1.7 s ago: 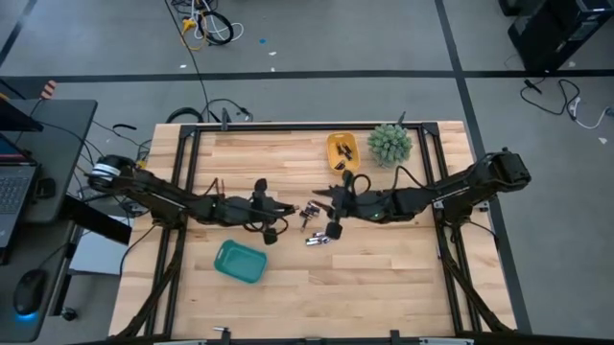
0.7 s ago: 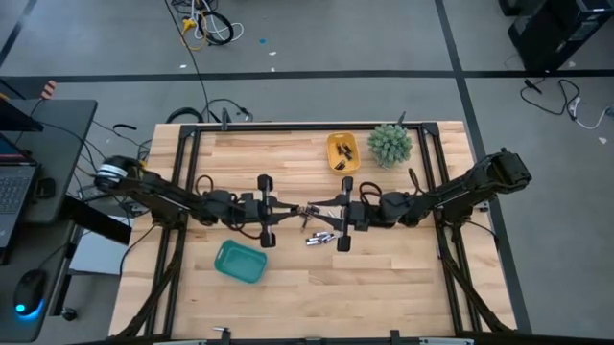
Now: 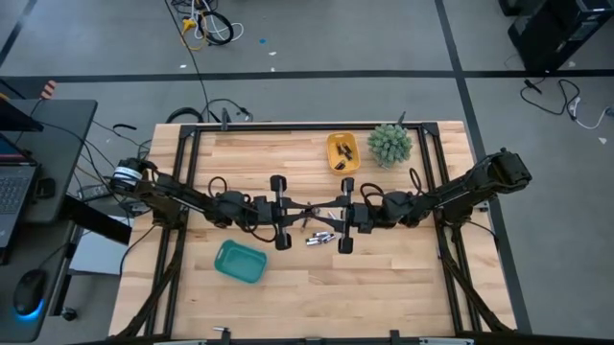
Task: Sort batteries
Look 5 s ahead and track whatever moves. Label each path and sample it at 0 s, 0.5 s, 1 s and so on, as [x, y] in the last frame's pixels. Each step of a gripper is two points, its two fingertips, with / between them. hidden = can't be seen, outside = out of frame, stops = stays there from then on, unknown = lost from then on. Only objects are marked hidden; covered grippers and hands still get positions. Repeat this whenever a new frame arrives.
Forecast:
black and copper battery: [315, 210] [314, 209] [313, 209] hidden hidden hidden [336, 155] stops
robot's left gripper: [313, 209]/[313, 210] [313, 208]/[313, 213] [314, 206]/[314, 212] [315, 204]/[316, 214] [300, 192]/[303, 201] [297, 190]/[301, 199] [297, 190]/[301, 199] [295, 194]/[298, 203] [295, 215]/[296, 223] [288, 209]/[288, 217] [289, 206]/[290, 214]
robot's right gripper: [313, 216]/[313, 208] [313, 213]/[313, 210] [313, 209]/[313, 206] [318, 184]/[320, 181] [335, 144]/[337, 143] [335, 155]/[337, 153] [333, 156]/[336, 154] [328, 157]/[332, 152] [317, 202]/[319, 195] [313, 216]/[314, 209] [317, 220]/[319, 213]

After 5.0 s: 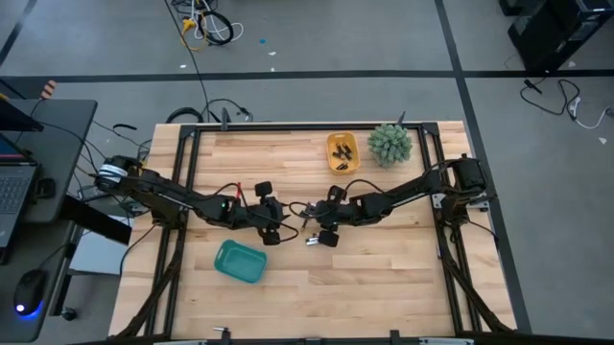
black and copper battery: [304, 224] [304, 224] [304, 224] [304, 224] [304, 225] [304, 226] [304, 226] [308, 223] [315, 218] [319, 214] [321, 210]
robot's left gripper: [289, 206]/[290, 214] [292, 207]/[294, 216] [302, 216]/[304, 224] [302, 223]/[304, 230] [299, 223]/[302, 230] [299, 226]/[299, 227] [299, 228]/[299, 228] [301, 223]/[302, 223] [312, 218]/[312, 218] [313, 213]/[313, 213] [314, 210]/[314, 210]
robot's right gripper: [317, 220]/[319, 213] [313, 222]/[314, 215] [333, 208]/[335, 200] [336, 209]/[338, 201] [335, 210]/[337, 202] [335, 210]/[337, 202] [335, 210]/[337, 202] [324, 220]/[325, 212] [324, 224]/[325, 215] [323, 221]/[324, 212] [322, 215]/[324, 206]

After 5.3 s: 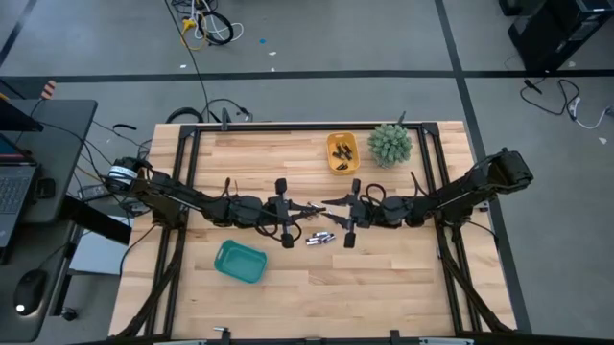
black and copper battery: [321, 210] [321, 209] [320, 207] [319, 206] [327, 185] [339, 166] hidden hidden hidden [339, 166] [339, 166]
robot's left gripper: [314, 209]/[315, 209] [315, 208]/[315, 209] [314, 206]/[314, 207] [314, 205]/[314, 208] [307, 193]/[310, 203] [304, 192]/[307, 202] [299, 207]/[300, 217] [299, 207]/[300, 217] [301, 212]/[301, 222] stops
robot's right gripper: [321, 213]/[322, 204] [320, 212]/[321, 205] [320, 210]/[321, 206] [320, 207]/[321, 206] [327, 187]/[327, 186] [341, 164]/[342, 163] [341, 164]/[342, 163] [338, 166]/[341, 164] [332, 168]/[334, 165] [331, 181]/[332, 178] [331, 182]/[332, 179]

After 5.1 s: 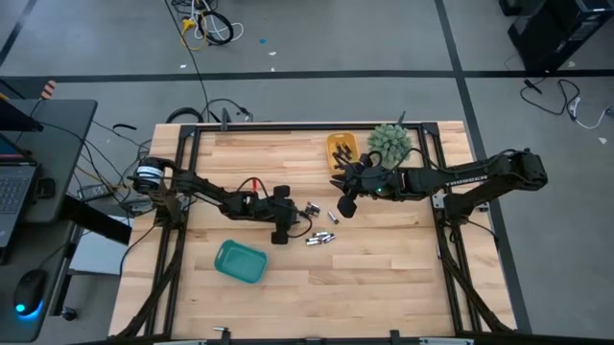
robot's left gripper: [299, 213]/[299, 221] [299, 216]/[299, 224] [302, 217]/[302, 225] [305, 219]/[304, 227] [312, 220]/[310, 229] [307, 214]/[305, 222] [306, 216]/[304, 224] [307, 221]/[305, 229] [309, 217]/[308, 225] [306, 212]/[305, 220] [306, 217]/[305, 225]
robot's right gripper: [331, 182]/[332, 179] [330, 182]/[332, 179] [330, 182]/[332, 179] [330, 183]/[331, 179] [330, 183]/[331, 180] [330, 183]/[331, 180] [330, 183]/[331, 180] [330, 183]/[331, 180] [330, 183]/[331, 180] [324, 176]/[325, 173] [322, 161]/[323, 160]

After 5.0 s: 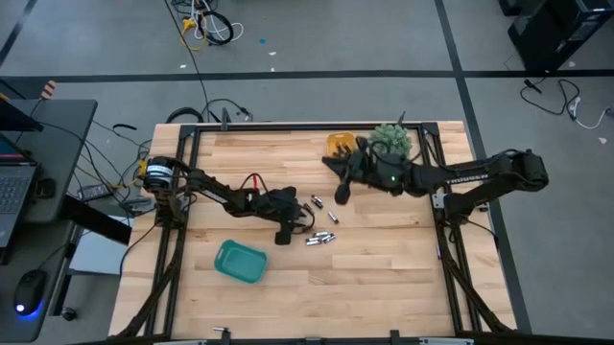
black and copper battery: [303, 220] [303, 221] [303, 222] [301, 223] [296, 228] [298, 230] [302, 231] [306, 232] [308, 233] [307, 233] hidden
black and copper battery: [305, 218] [305, 218] [304, 220] [305, 223] [311, 234] stops
robot's right gripper: [322, 161]/[323, 160] [329, 162]/[329, 162] [329, 161]/[329, 161] [329, 159]/[329, 159] [316, 173]/[316, 173] [321, 186]/[321, 186] [331, 185]/[331, 185] stops

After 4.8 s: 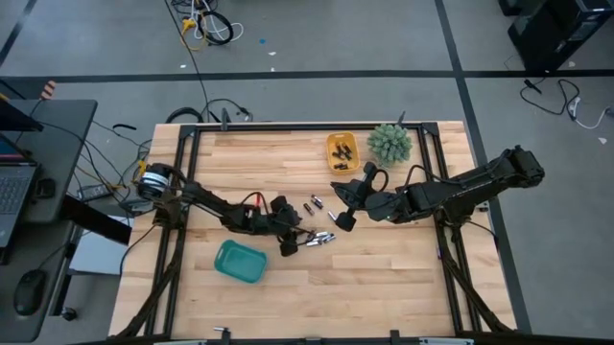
black and copper battery: [305, 233] hidden hidden hidden hidden hidden [300, 220] [316, 221] [320, 219] stops
robot's left gripper: [303, 220]/[305, 232] [270, 206]/[274, 218] [273, 214]/[277, 225] [273, 217]/[277, 229] [275, 221]/[275, 222] [281, 220]/[281, 220] [298, 219]/[298, 220] [315, 220]/[314, 221] [318, 218]/[318, 218] stops
robot's right gripper: [332, 185]/[332, 185] [332, 185]/[332, 185] [332, 186]/[332, 186] [332, 186]/[332, 186] [332, 186]/[332, 186] [332, 186]/[332, 186] [328, 189]/[328, 189] [331, 217]/[332, 215] [322, 222]/[324, 212] [322, 222]/[323, 212] [321, 217]/[322, 209]

